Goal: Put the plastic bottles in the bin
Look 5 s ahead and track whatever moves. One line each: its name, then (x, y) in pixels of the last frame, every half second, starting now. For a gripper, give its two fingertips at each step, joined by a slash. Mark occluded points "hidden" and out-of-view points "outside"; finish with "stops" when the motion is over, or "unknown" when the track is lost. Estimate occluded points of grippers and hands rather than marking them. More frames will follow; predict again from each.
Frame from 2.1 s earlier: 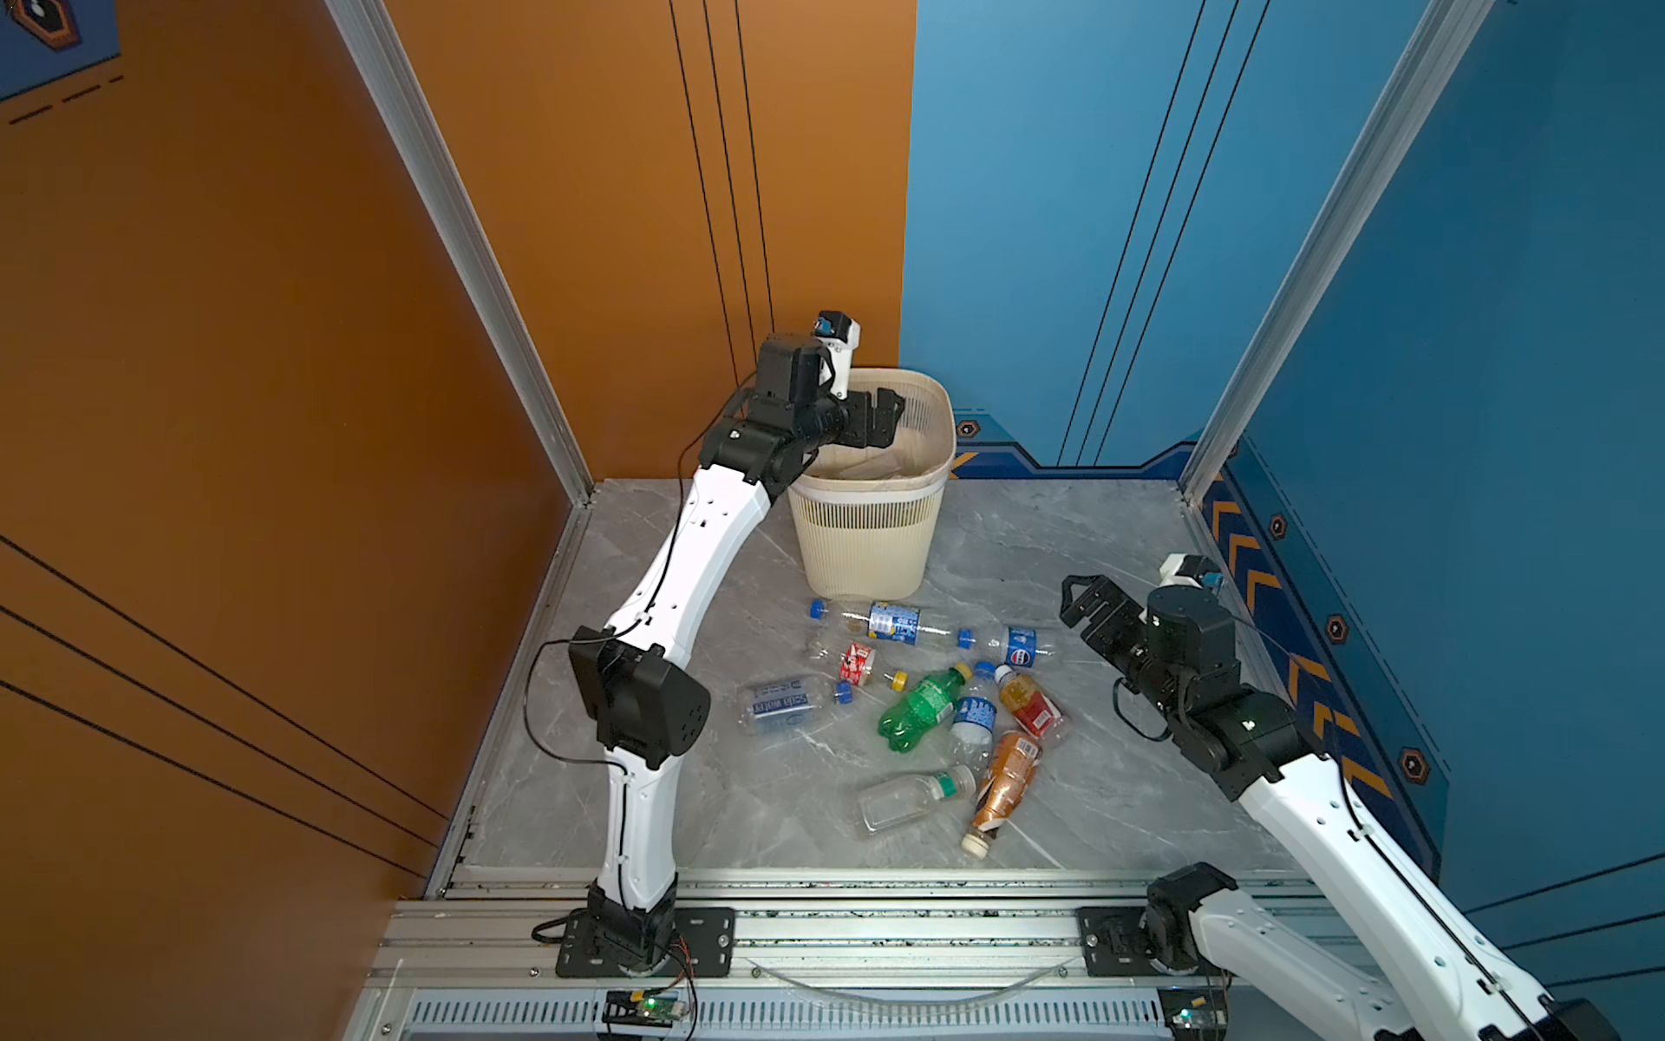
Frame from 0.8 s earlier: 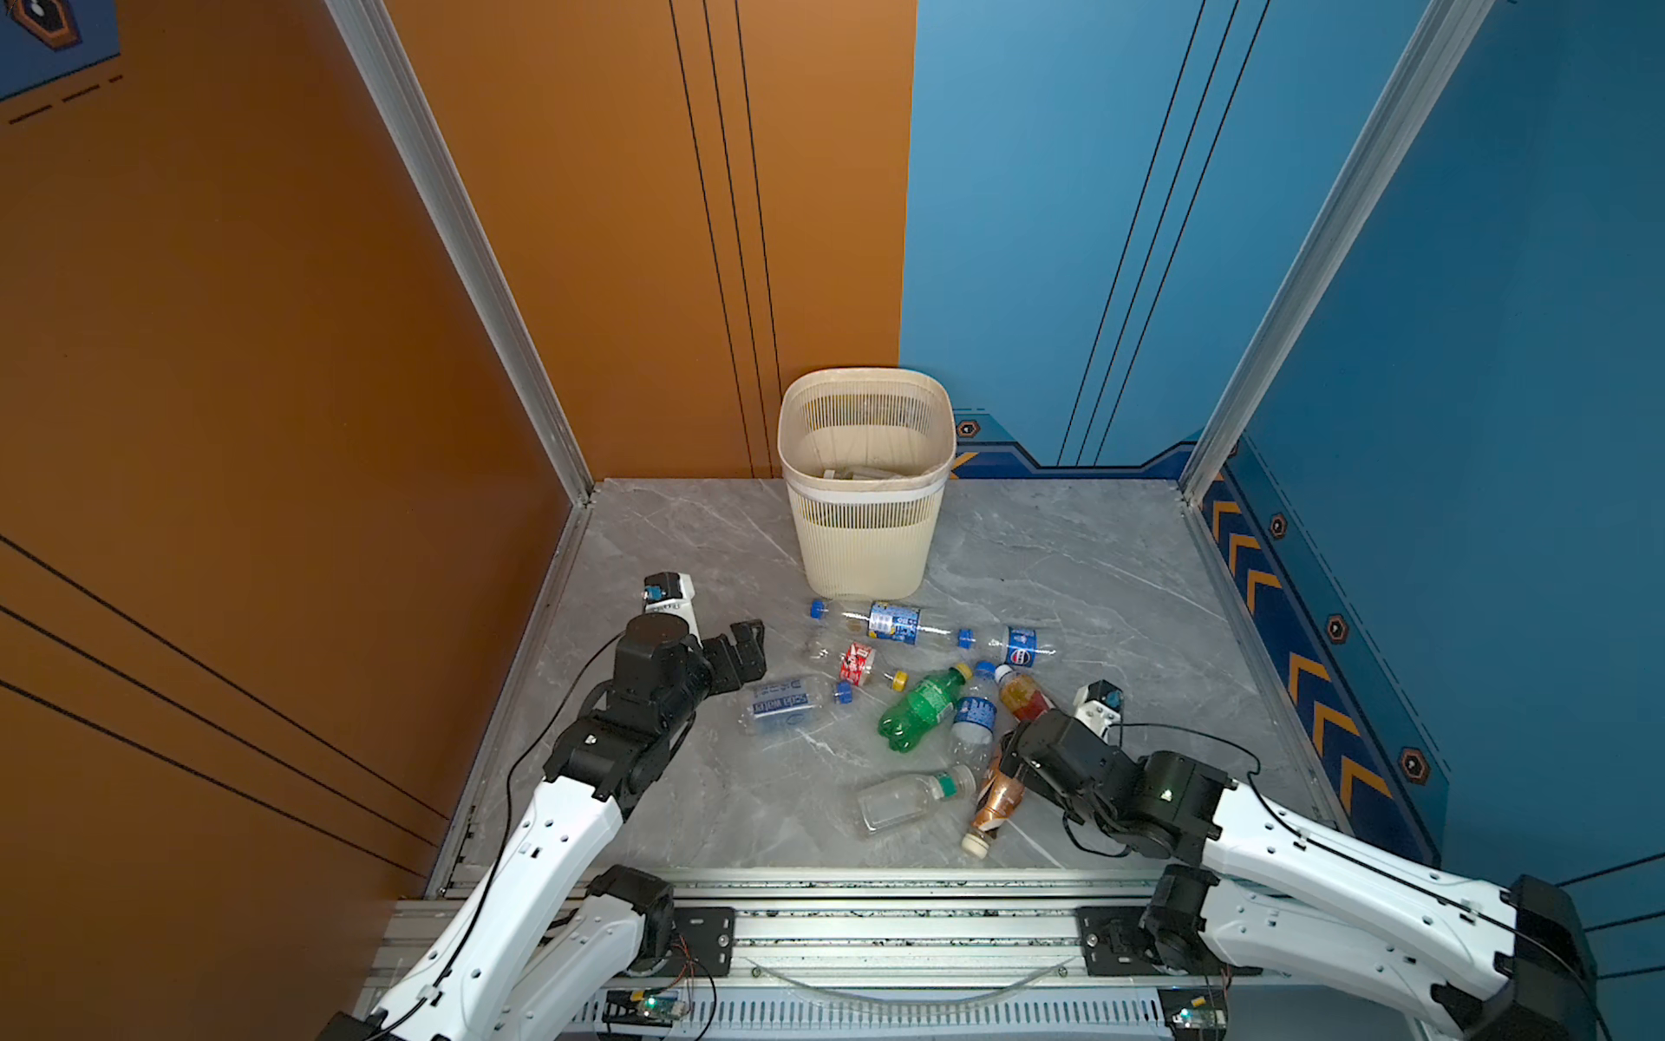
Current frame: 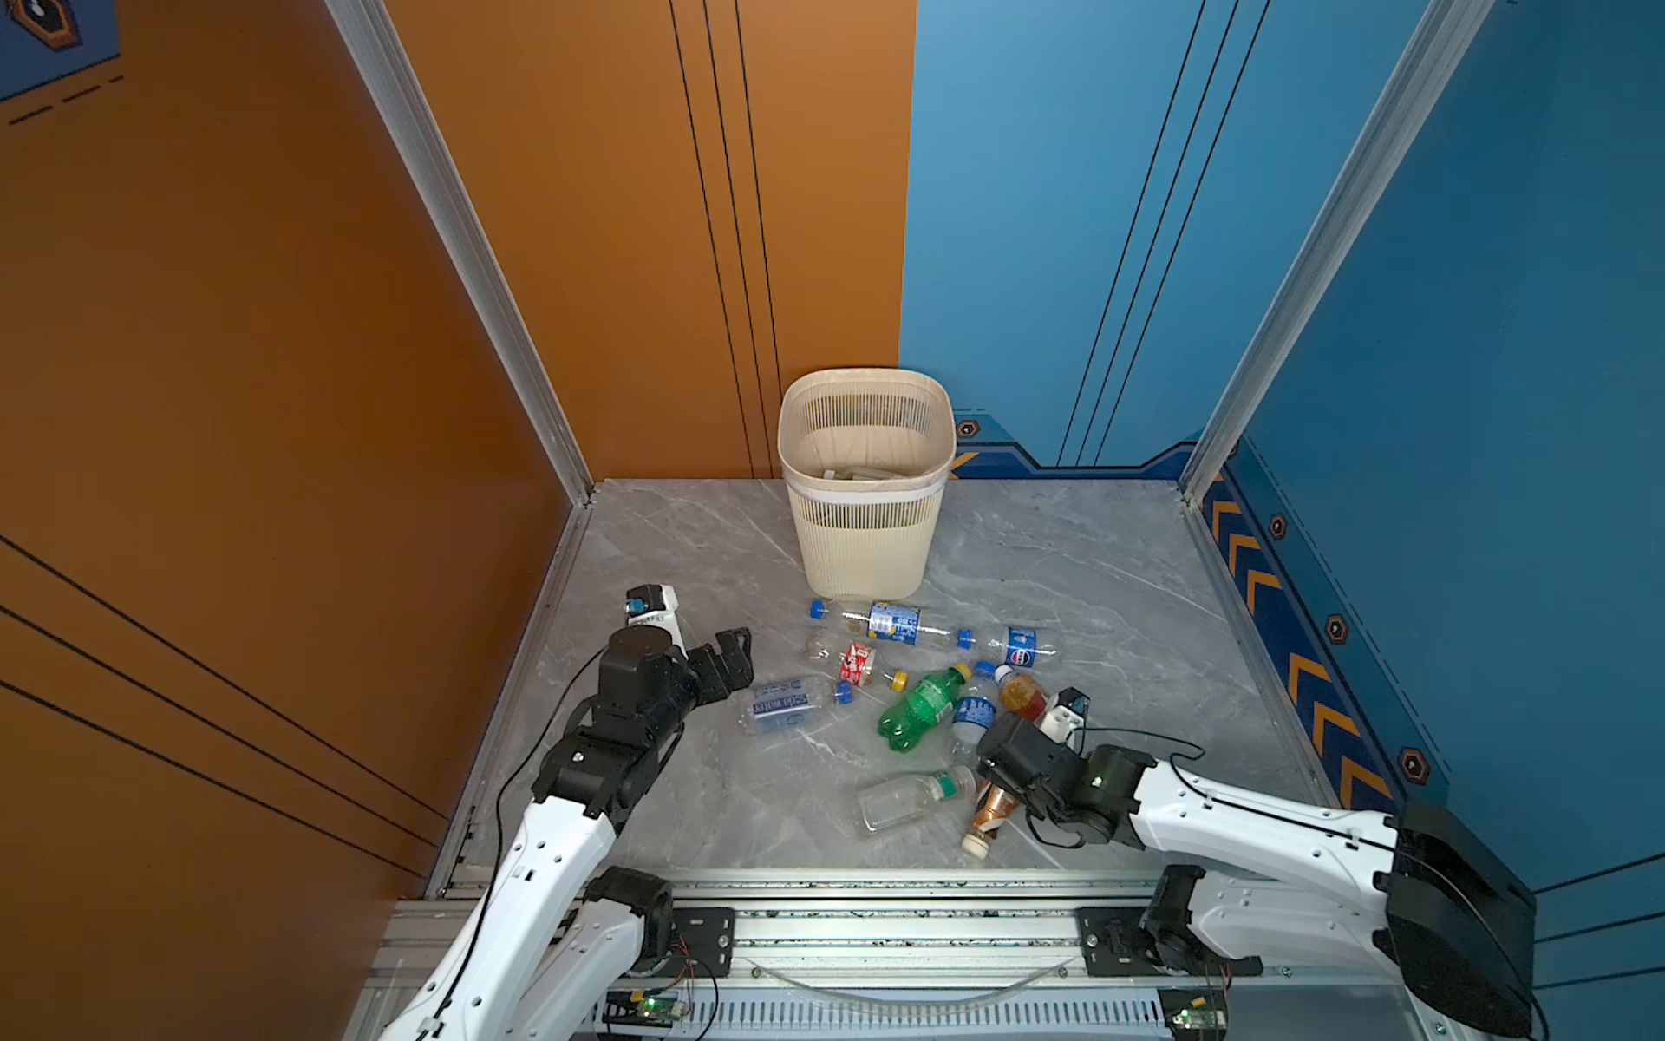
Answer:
brown coffee bottle: (1002, 789) (999, 786) (1009, 744) (961, 580) (913, 416) (888, 410) (865, 449) (855, 471) stops
robot's left gripper: (686, 651)/(747, 633) (682, 652)/(742, 633) (672, 667)/(731, 642) (665, 677)/(723, 649) (662, 694)/(718, 663) (662, 699)/(717, 667) (661, 701)/(716, 668) (672, 705)/(727, 673) (712, 669)/(776, 667) (755, 689)/(807, 728) (756, 690)/(804, 734)
robot's right gripper: (988, 749)/(1034, 777) (991, 754)/(1024, 777) (1001, 706)/(1034, 727) (965, 541)/(999, 557) (902, 381)/(936, 396) (881, 370)/(915, 382) (851, 384)/(908, 402) (910, 420)/(976, 437) (1005, 544)/(1065, 569) (1077, 551)/(1130, 584) (1093, 556)/(1145, 592)

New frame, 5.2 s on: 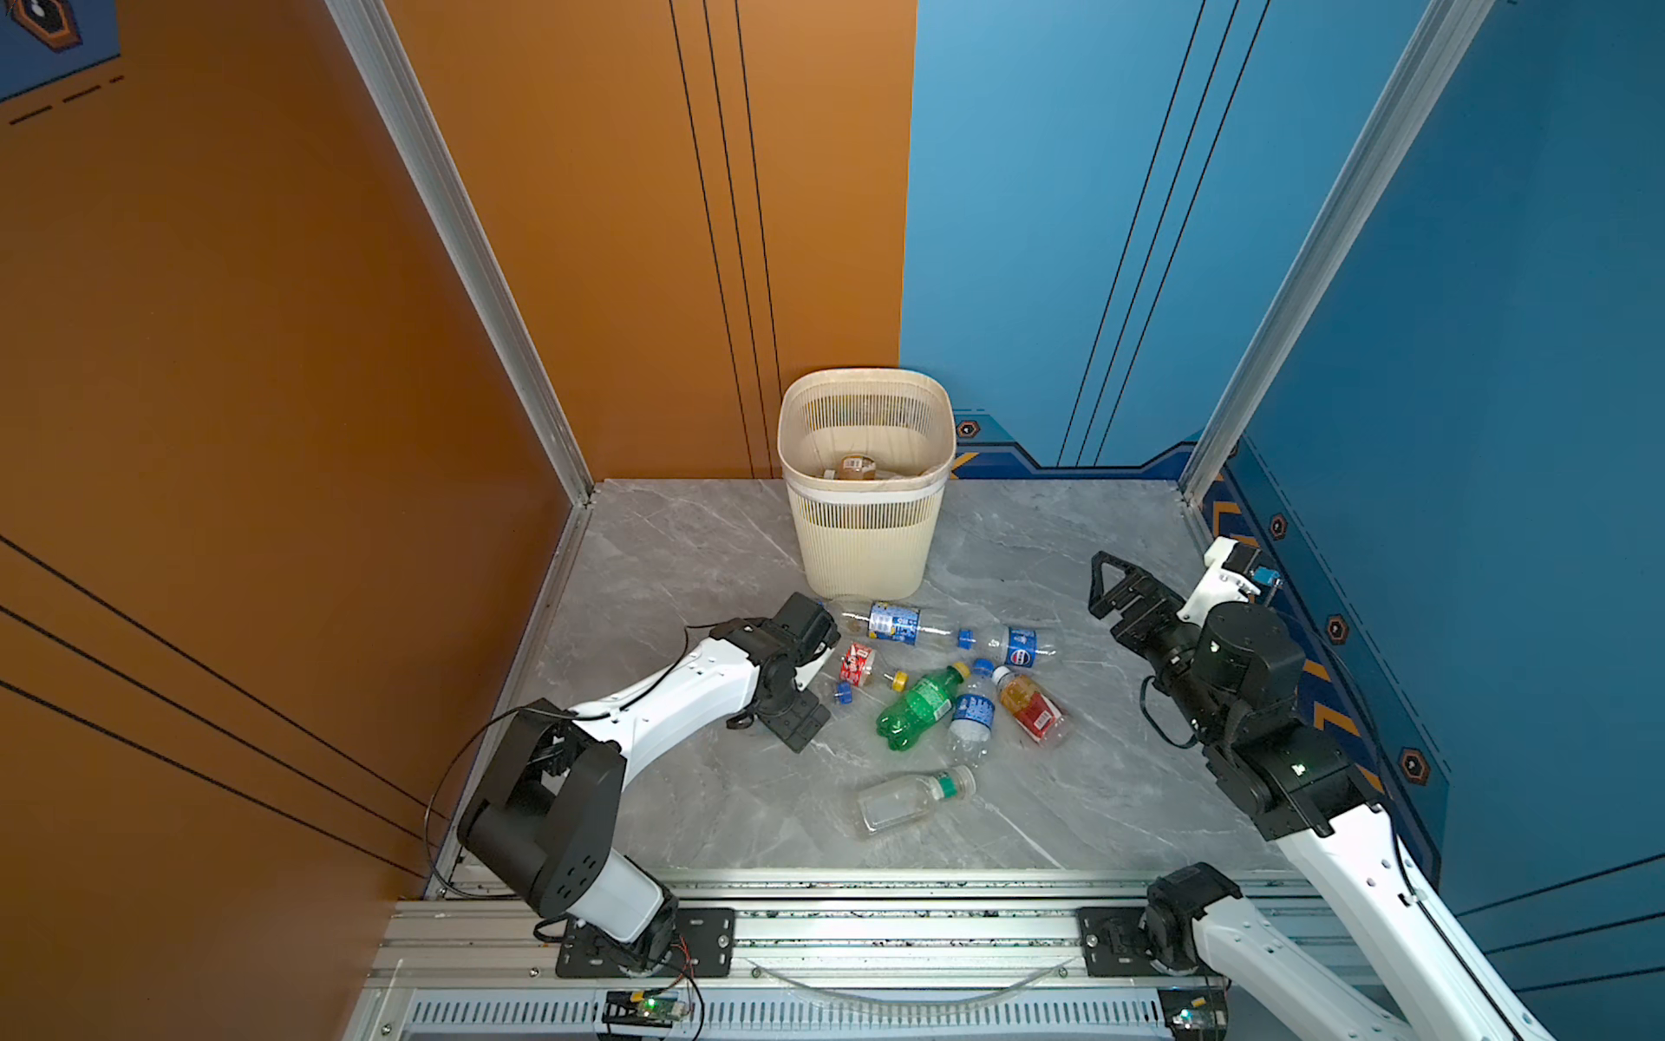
clear bottle with blue cap and pale label: (791, 700) (793, 702) (790, 695) (787, 689) (777, 642) (792, 515) (818, 433) (842, 397) (852, 425) (862, 453) (866, 466)
robot's left gripper: (756, 686)/(804, 730) (766, 689)/(808, 728) (777, 704)/(805, 730) (775, 689)/(802, 709) (757, 647)/(788, 655) (775, 522)/(806, 528) (814, 399)/(843, 405) (832, 396)/(857, 400) (801, 399)/(863, 405) (738, 578)/(799, 576) (722, 629)/(783, 621)
robot's right gripper: (1097, 557)/(1149, 593) (1101, 558)/(1151, 595) (1101, 560)/(1150, 599) (1102, 561)/(1149, 601) (1092, 564)/(1138, 605) (1067, 571)/(1114, 609) (1068, 574)/(1116, 613) (1070, 576)/(1118, 614) (1067, 577)/(1116, 615) (1057, 585)/(1109, 622) (1041, 643)/(1103, 672)

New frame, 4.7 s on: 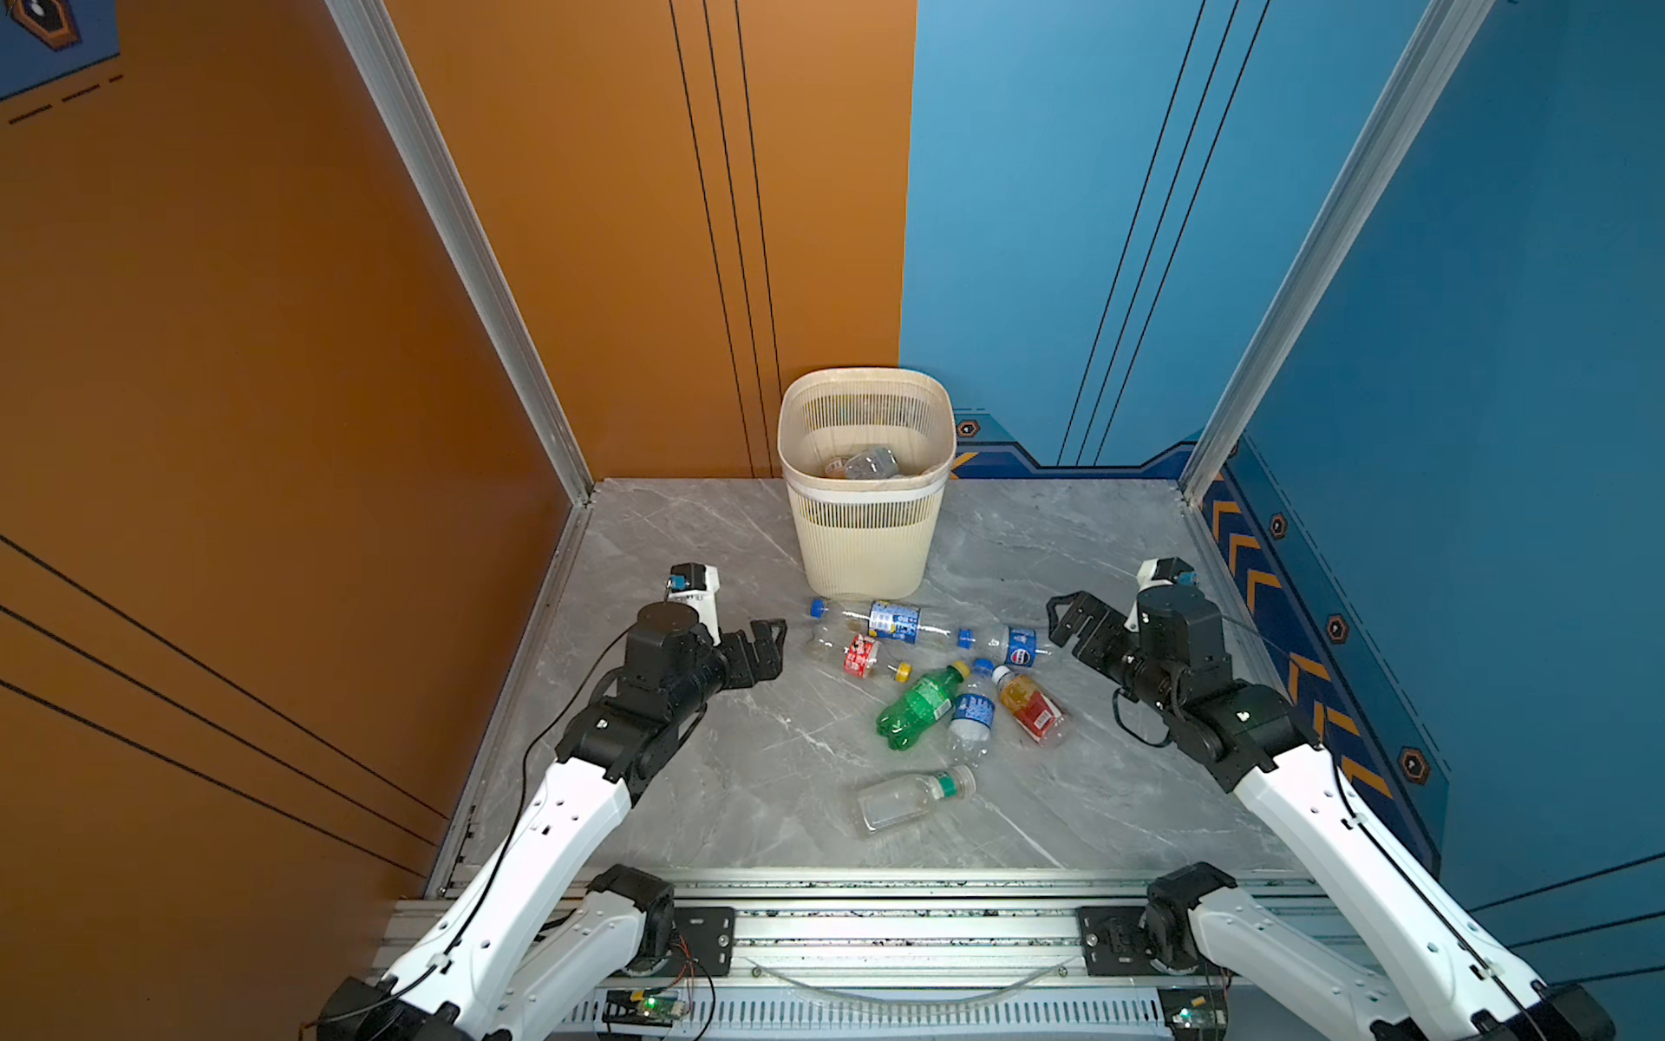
amber tea bottle with red label: (1030, 705) (1030, 705) (1029, 705) (1021, 701) (1018, 700) (1002, 670) (955, 545) (907, 421) (887, 427) (883, 465) (892, 461)
robot's left gripper: (724, 633)/(784, 626) (722, 630)/(783, 621) (719, 639)/(780, 630) (713, 642)/(774, 633) (709, 642)/(770, 632) (706, 653)/(767, 641) (701, 674)/(760, 658) (693, 685)/(752, 665) (688, 689)/(746, 668) (690, 690)/(748, 668) (707, 690)/(763, 669)
robot's right gripper: (1051, 604)/(1106, 639) (1017, 686)/(1084, 706) (1008, 713)/(1073, 723) (1006, 711)/(1071, 716) (1001, 704)/(1056, 704) (991, 686)/(1031, 683) (969, 570)/(1013, 569) (879, 412)/(923, 413) (866, 408)/(909, 409) (891, 414)/(961, 416) (996, 570)/(1063, 584)

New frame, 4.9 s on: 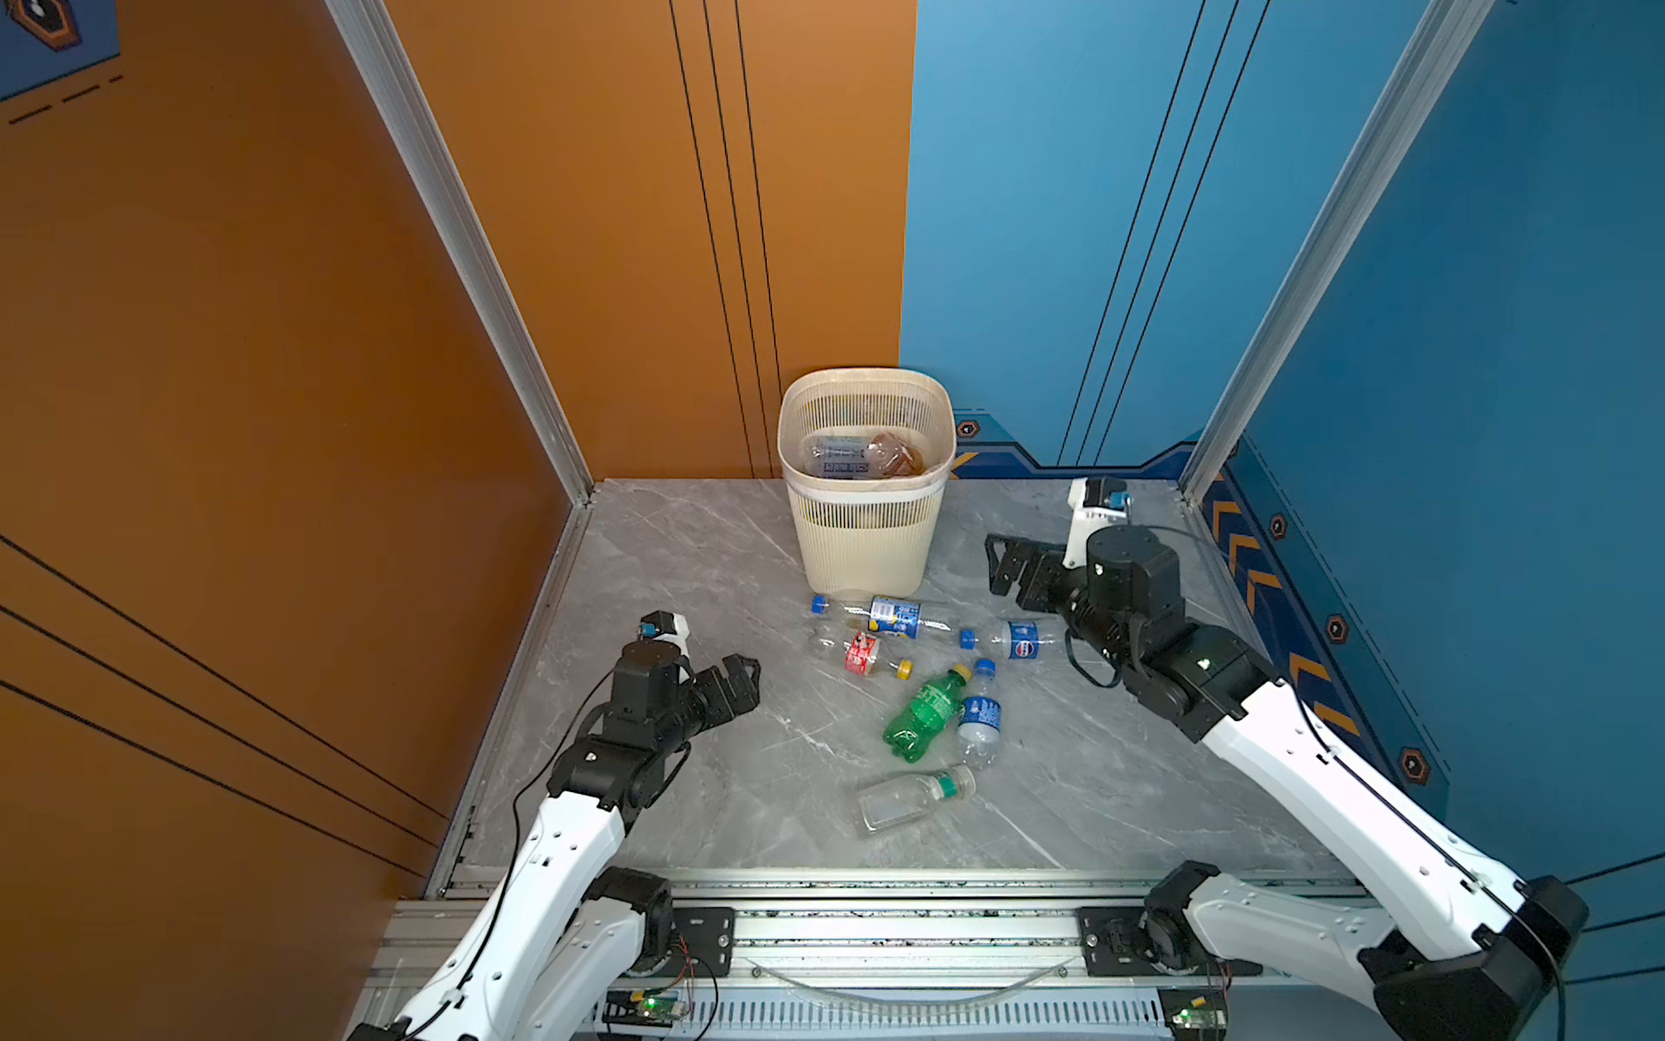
clear bottle with green neck band: (913, 796) (913, 796) (913, 796) (913, 796) (907, 792) (899, 773) (856, 699) (823, 544) (823, 493) (831, 472) (838, 456)
robot's left gripper: (702, 688)/(757, 666) (788, 694)/(848, 705) (865, 748)/(915, 804) (869, 773)/(911, 833) (876, 785)/(904, 826) (879, 780)/(903, 815) (832, 707)/(866, 731) (793, 571)/(832, 580) (829, 420)/(866, 425) (835, 413)/(870, 415) (781, 422)/(845, 423)
robot's right gripper: (989, 539)/(1057, 550) (1021, 568)/(1086, 590) (1035, 572)/(1098, 598) (1042, 575)/(1105, 603) stops

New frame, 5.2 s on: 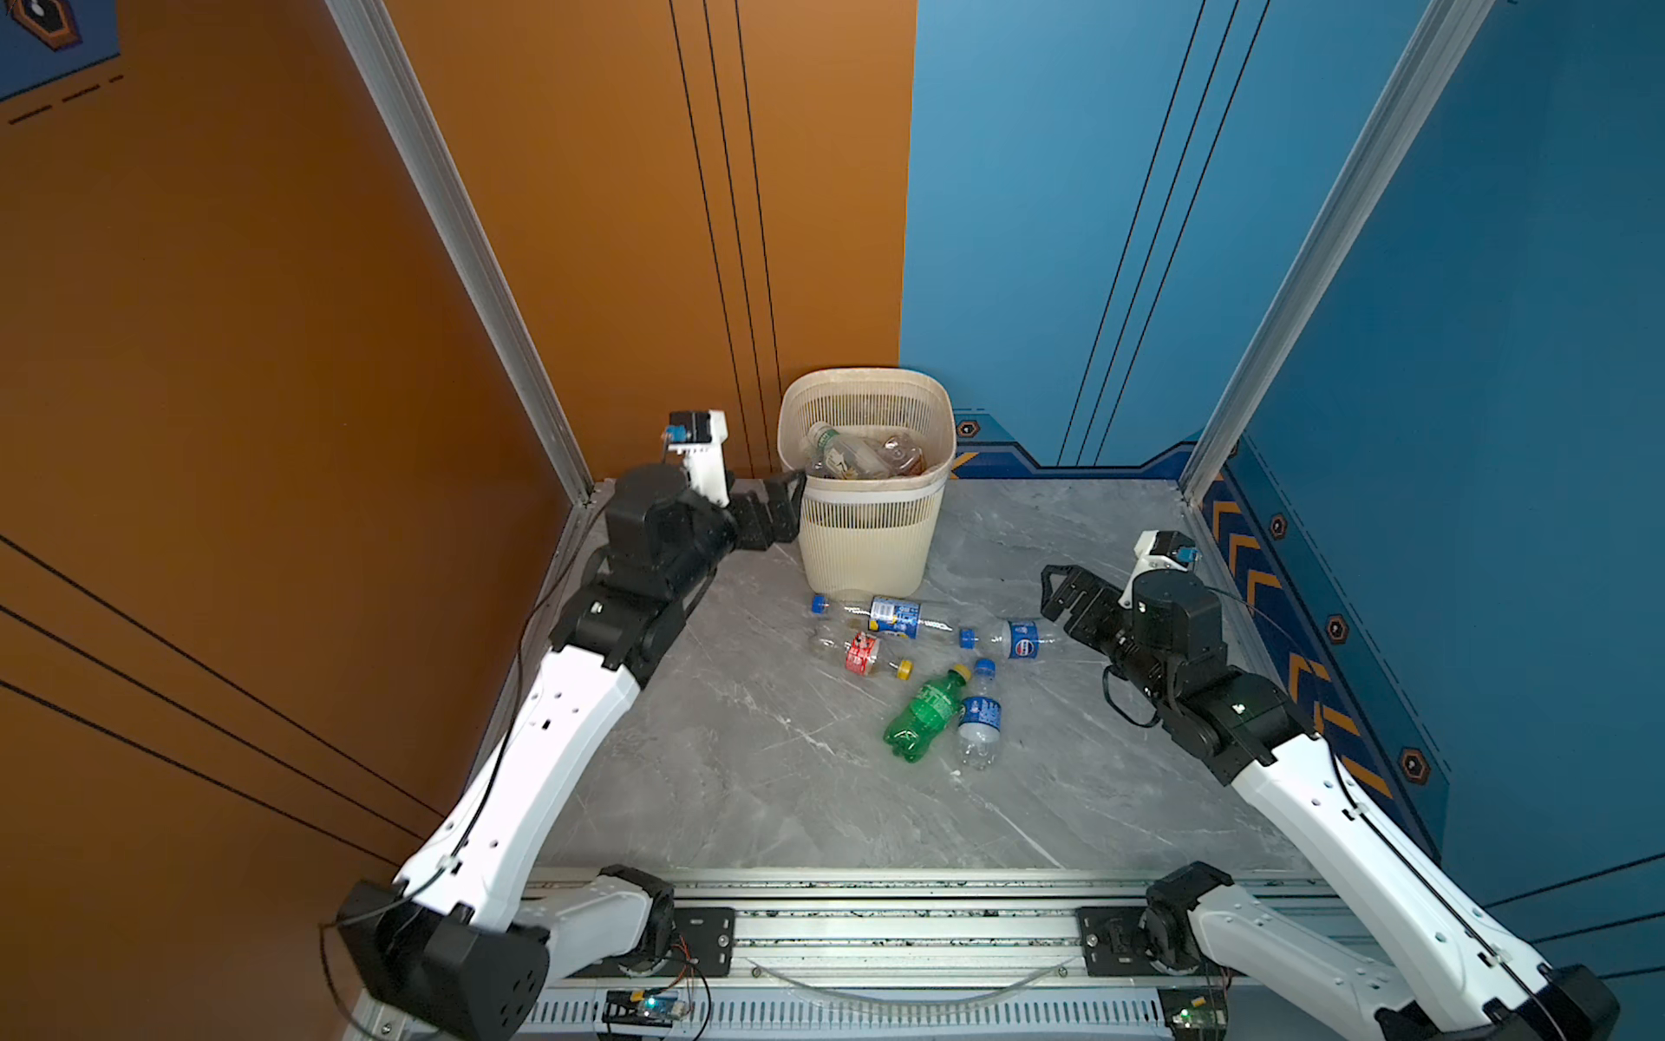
small water bottle with blue label: (978, 713) (978, 713) (978, 713) (981, 710) (983, 708) (981, 615) (933, 451) (920, 440) (913, 450) stops
robot's left gripper: (738, 476)/(805, 477) (703, 651)/(764, 637) (702, 663)/(762, 647) (698, 664)/(758, 646) (695, 671)/(754, 652) (689, 686)/(747, 663) (680, 703)/(735, 676) (669, 721)/(725, 690) (671, 723)/(726, 693) (691, 716)/(743, 688) (742, 709)/(801, 697)
robot's right gripper: (1046, 571)/(1104, 603) (1003, 617)/(1064, 643) (968, 703)/(1023, 717) (965, 715)/(1014, 726) (970, 712)/(1005, 721) (972, 634)/(1008, 643) (911, 463)/(949, 469) (897, 395)/(933, 402) (902, 399)/(966, 409) (999, 551)/(1064, 563) (1008, 577)/(1073, 597)

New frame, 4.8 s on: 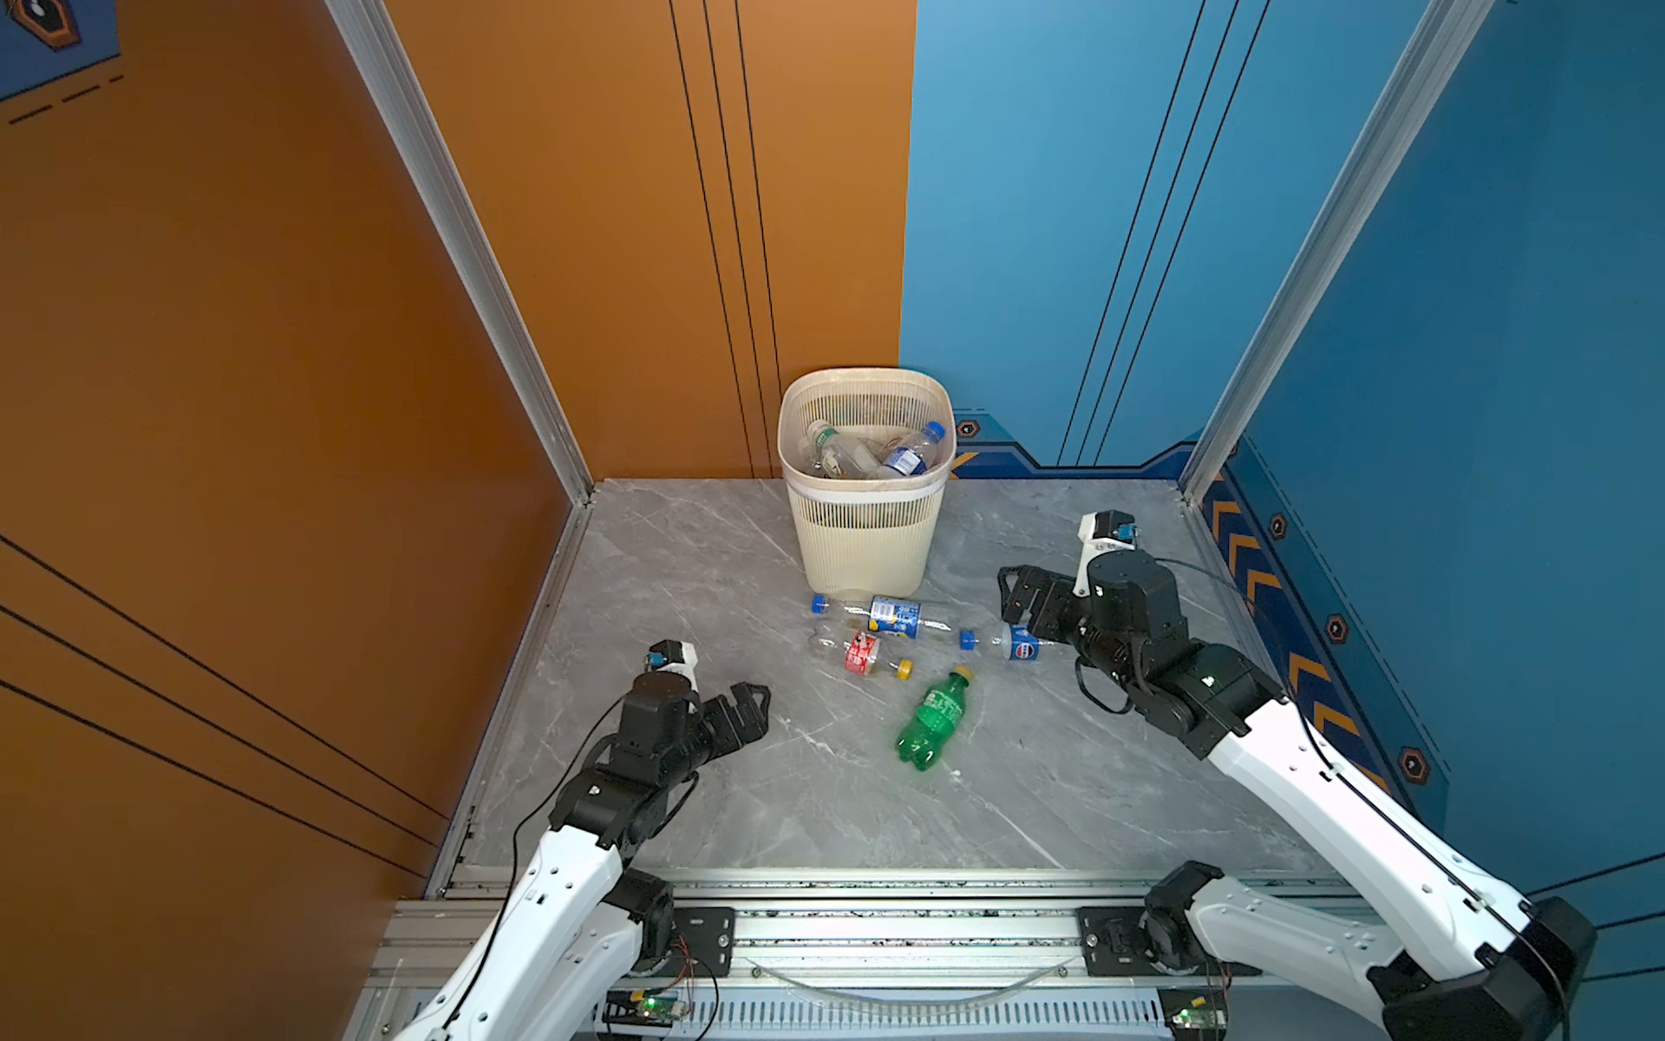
green soda bottle: (931, 718) (931, 718) (931, 718) (931, 718) (933, 716) (896, 669) (828, 552) (806, 452) (813, 390) (835, 404) (845, 412)
robot's left gripper: (714, 715)/(769, 693) (800, 689)/(863, 697) (896, 703)/(954, 734) (905, 714)/(955, 745) (918, 721)/(951, 741) (884, 677)/(918, 690) (807, 595)/(840, 599) (818, 429)/(852, 432) (798, 413)/(847, 409) (738, 443)/(804, 438) (686, 685)/(743, 662)
robot's right gripper: (1002, 574)/(1067, 590) (1033, 581)/(1096, 606) (1056, 589)/(1116, 621) (1069, 595)/(1127, 630) (1074, 598)/(1132, 634) (1071, 600)/(1127, 636) (1061, 602)/(1117, 637) (1063, 600)/(1119, 635) (1067, 602)/(1122, 637) (1063, 603)/(1118, 639) (1022, 613)/(1081, 642)

